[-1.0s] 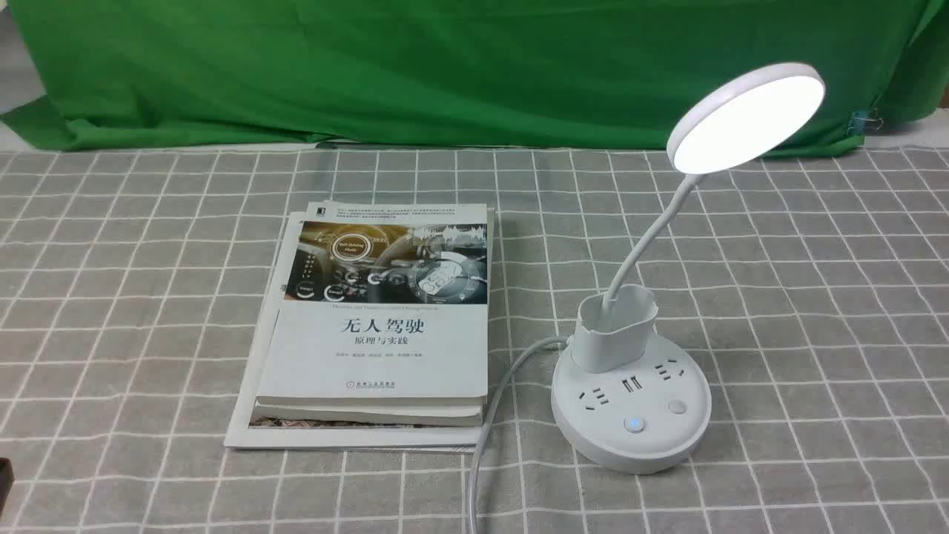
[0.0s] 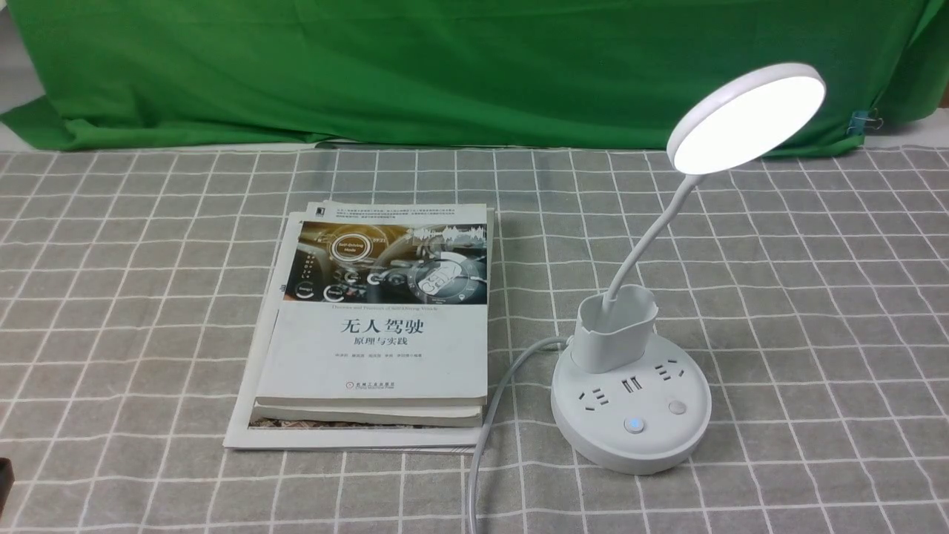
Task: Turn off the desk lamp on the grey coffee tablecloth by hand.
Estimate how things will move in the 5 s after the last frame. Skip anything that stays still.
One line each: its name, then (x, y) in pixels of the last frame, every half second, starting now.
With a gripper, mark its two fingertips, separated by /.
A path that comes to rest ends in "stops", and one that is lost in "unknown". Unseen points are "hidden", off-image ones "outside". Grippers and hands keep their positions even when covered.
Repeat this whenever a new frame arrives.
robot's right gripper: outside outside outside (947, 373)/outside (795, 401)/(798, 401) (702, 370)/(705, 369) (673, 398)/(676, 397) (673, 370)/(677, 369) (675, 394)/(679, 393) (891, 314)/(896, 314) outside

